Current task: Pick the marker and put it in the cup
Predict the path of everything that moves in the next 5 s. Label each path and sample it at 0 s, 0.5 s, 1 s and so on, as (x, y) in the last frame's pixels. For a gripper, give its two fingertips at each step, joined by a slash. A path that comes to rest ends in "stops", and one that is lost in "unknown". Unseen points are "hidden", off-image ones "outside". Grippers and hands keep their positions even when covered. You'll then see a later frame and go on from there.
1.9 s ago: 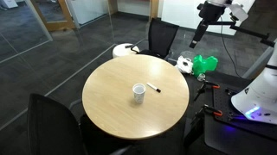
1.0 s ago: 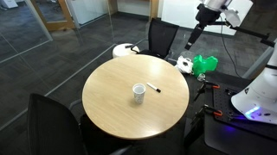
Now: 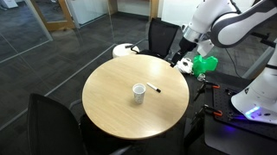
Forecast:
gripper: (178, 60)/(172, 66) (176, 68)/(169, 74) (174, 72)/(168, 78) (174, 72)/(167, 78) (173, 76)/(166, 82) (166, 79)/(160, 85) (161, 81)/(155, 86) (159, 82)/(152, 88) (157, 83)/(151, 88) (154, 83)/(149, 88) (152, 84)/(149, 87)

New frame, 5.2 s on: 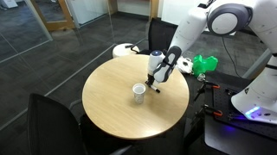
white marker with black cap: (153, 87) (154, 84) (156, 75) (158, 70) (158, 69) (154, 64) (153, 61) (153, 62) (153, 63) (152, 64) (150, 65)
gripper: (151, 85)/(150, 86) (152, 81)/(150, 83) (154, 74)/(152, 75) (155, 68)/(154, 69) (155, 68)/(154, 69) (150, 62)/(149, 63) (149, 60)/(148, 61) (149, 60)/(149, 62) (148, 64)/(147, 65) (147, 65)/(147, 66) (145, 67)/(145, 67)

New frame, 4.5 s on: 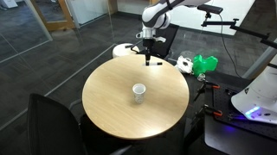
white marker with black cap: (152, 64) (150, 65) (147, 66) (145, 67) (142, 70) (140, 73) (140, 74) (140, 76) (140, 78) (140, 81) (138, 83)
gripper: (147, 65)/(147, 66) (145, 67)/(145, 67) (141, 68)/(142, 68) (140, 67)/(141, 68) (137, 71)/(138, 71) (137, 71)/(139, 71) (136, 72)/(139, 72) (137, 74)/(140, 74) (137, 77)/(140, 78) (137, 81)/(139, 81) (136, 82)/(139, 83)

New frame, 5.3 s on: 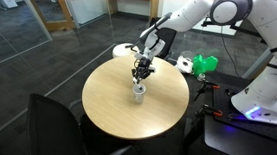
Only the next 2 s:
white marker with black cap: (138, 84) (138, 88) (138, 91) stops
gripper: (135, 83)/(137, 84) (131, 83)/(135, 85) (127, 79)/(137, 83) (124, 74)/(136, 78) (123, 67)/(135, 72)

